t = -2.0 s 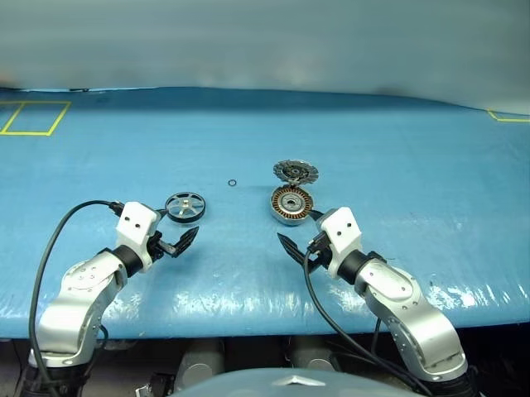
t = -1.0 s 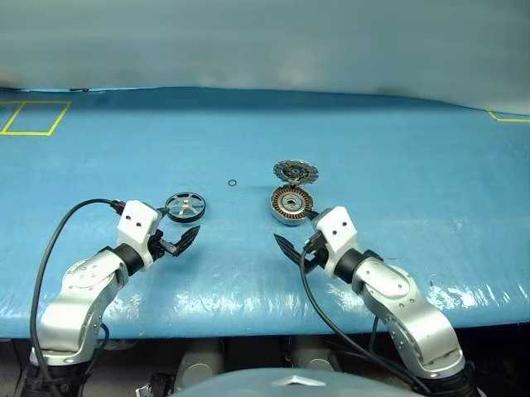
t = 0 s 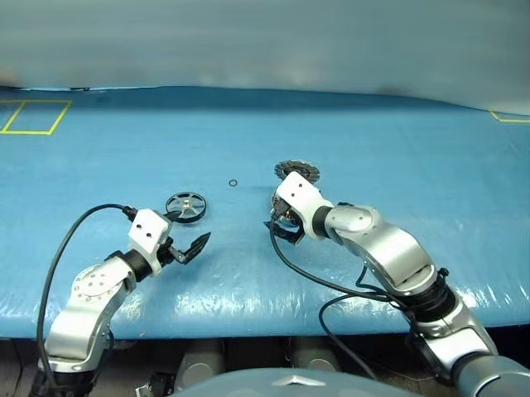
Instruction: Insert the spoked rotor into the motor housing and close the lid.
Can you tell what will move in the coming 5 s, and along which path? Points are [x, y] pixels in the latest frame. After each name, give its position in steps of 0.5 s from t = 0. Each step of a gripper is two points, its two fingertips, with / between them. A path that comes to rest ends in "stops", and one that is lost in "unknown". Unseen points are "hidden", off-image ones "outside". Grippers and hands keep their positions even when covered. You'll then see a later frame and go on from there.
motor housing with copper coils: [291, 205] [291, 205] [288, 206] [283, 207] [250, 230] [244, 237] [246, 237] stops
round motor lid: [296, 172] [296, 172] [293, 171] [288, 173] [258, 197] [242, 206] [248, 203] [247, 203] [250, 203] stops
left gripper: [182, 212]/[211, 232] [188, 217]/[216, 239] [197, 224]/[224, 248] [200, 237]/[224, 262] [192, 237]/[218, 261] [190, 236]/[217, 260] [187, 222]/[214, 246] [180, 175]/[205, 200] [197, 162]/[218, 182] [215, 166]/[234, 185] [221, 170]/[239, 190]
right gripper: [263, 222]/[287, 201] [270, 225]/[291, 199] [272, 222]/[289, 204] [270, 219]/[284, 205] [235, 245]/[251, 228] [222, 259]/[245, 232] [219, 250]/[249, 220] [249, 244]/[275, 219] [269, 242]/[297, 223] [281, 242]/[311, 228] [281, 240]/[311, 228]

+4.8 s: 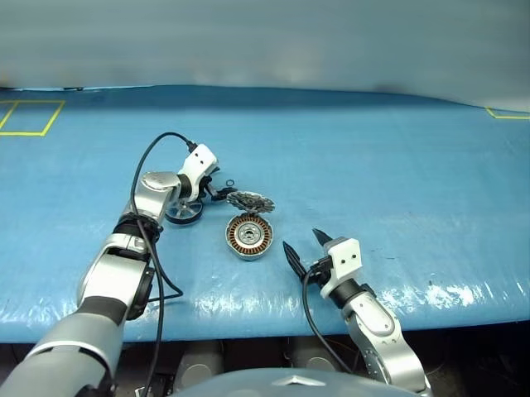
small black ring: [230, 183] [231, 183] [231, 183] [230, 183] [216, 188] [203, 205] [226, 219] [250, 232] stops
left gripper: [220, 169]/[238, 189] [222, 171]/[240, 190] [225, 175]/[239, 189] [227, 180]/[233, 186] [214, 185]/[217, 189] [200, 203]/[204, 207] [224, 215]/[227, 220] [247, 228]/[250, 233] [248, 228]/[251, 234] [243, 226]/[248, 235] [239, 224]/[245, 236]
right gripper: [282, 241]/[312, 228] [279, 239]/[309, 227] [278, 239]/[308, 227] [279, 238]/[309, 227] [277, 242]/[306, 230] [274, 248]/[302, 232] [271, 256]/[298, 238] [267, 263]/[293, 243] [268, 263]/[294, 243] [271, 259]/[298, 240] [274, 255]/[301, 238]

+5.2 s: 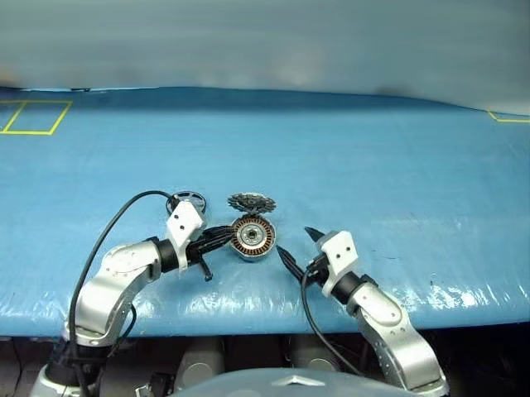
left gripper: [234, 227]/[236, 232] [227, 238]/[229, 241] [218, 244]/[219, 246] [217, 245]/[218, 248] [215, 247]/[217, 249] [215, 247]/[217, 250] [215, 247]/[217, 250] [216, 248]/[218, 250] [211, 241]/[213, 244] [185, 218]/[187, 221] [163, 198]/[174, 211]
right gripper: [276, 246]/[304, 227] [267, 241]/[274, 232] [257, 235]/[259, 232] [252, 236]/[254, 233] [249, 237]/[251, 234] [245, 236]/[248, 232] [245, 236]/[247, 232] [244, 236]/[247, 232] [244, 234]/[247, 231] [240, 232]/[242, 229] [243, 238]/[244, 236]

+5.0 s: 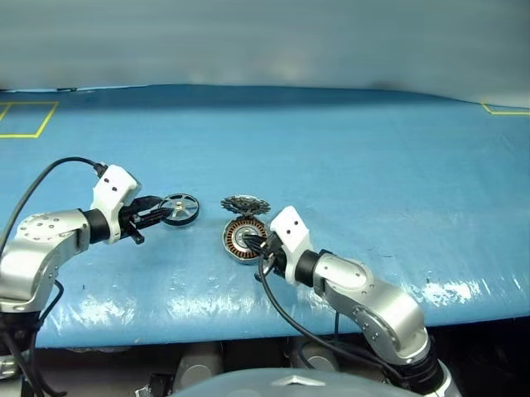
spoked rotor: [179, 209] [179, 209] [177, 210] [176, 212] [177, 213] [165, 211] [181, 227] [224, 237] [243, 232] [253, 233] [249, 232]
left gripper: [163, 198]/[174, 211] [162, 196]/[177, 210] [169, 203]/[184, 218] [169, 208]/[184, 222] [170, 211]/[182, 219] [157, 210]/[170, 218] [171, 224]/[181, 236] [214, 231]/[219, 247] [235, 223]/[239, 241] [246, 224]/[250, 243] [242, 223]/[247, 242]
right gripper: [243, 238]/[244, 236] [247, 241]/[249, 238] [250, 240]/[252, 237] [249, 244]/[251, 241] [247, 251]/[248, 248] [247, 251]/[248, 248] [248, 254]/[249, 251] [253, 259]/[254, 256] [262, 254]/[263, 251] [279, 263]/[281, 261] [279, 263]/[281, 260]

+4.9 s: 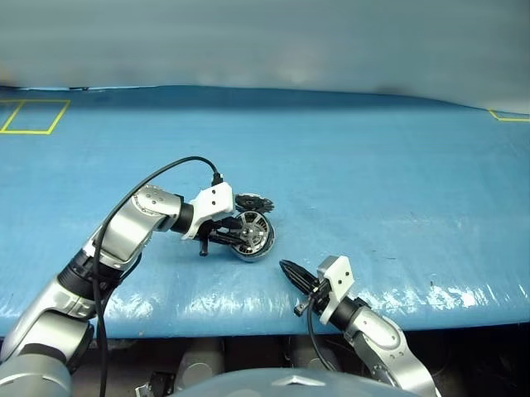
round motor lid: [250, 203] [247, 203] [247, 201] [247, 200] [249, 201] [248, 202] [248, 202] [246, 201] [243, 202] [243, 203] [244, 218]
left gripper: [243, 223]/[248, 242] [240, 223]/[245, 242] [242, 222]/[246, 253] [243, 240]/[245, 255] [230, 242]/[232, 246] [212, 236]/[214, 240] [212, 243]/[214, 246] [213, 243]/[215, 246] [215, 245]/[216, 248] [217, 253]/[219, 255] [219, 255]/[222, 259]
right gripper: [279, 263]/[281, 260] [280, 263]/[281, 260] [280, 262]/[282, 260] [283, 257]/[285, 255] [274, 242]/[276, 239] [261, 232]/[264, 230] [247, 242]/[249, 240] [269, 232]/[271, 229] [291, 204]/[294, 200] [252, 167]/[254, 164] [222, 203]/[224, 200]

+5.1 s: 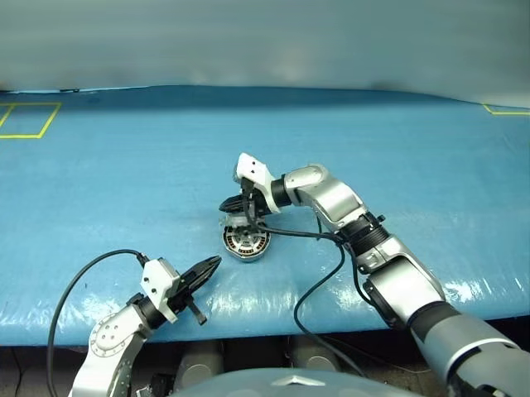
round motor lid: [244, 220] [245, 234] stops
left gripper: [219, 256]/[222, 259] [220, 258]/[222, 261] [218, 256]/[220, 259] [217, 251]/[219, 253] [217, 251]/[219, 253] [218, 250]/[220, 252] [218, 250]/[221, 253] [216, 249]/[218, 251] [207, 239]/[209, 241] [205, 227]/[208, 229] [219, 220]/[221, 224]
right gripper: [219, 209]/[220, 207] [220, 237]/[221, 233] [215, 229]/[226, 216] [222, 237]/[249, 209] [231, 241]/[256, 215] [233, 240]/[256, 218] [232, 240]/[254, 218] stops

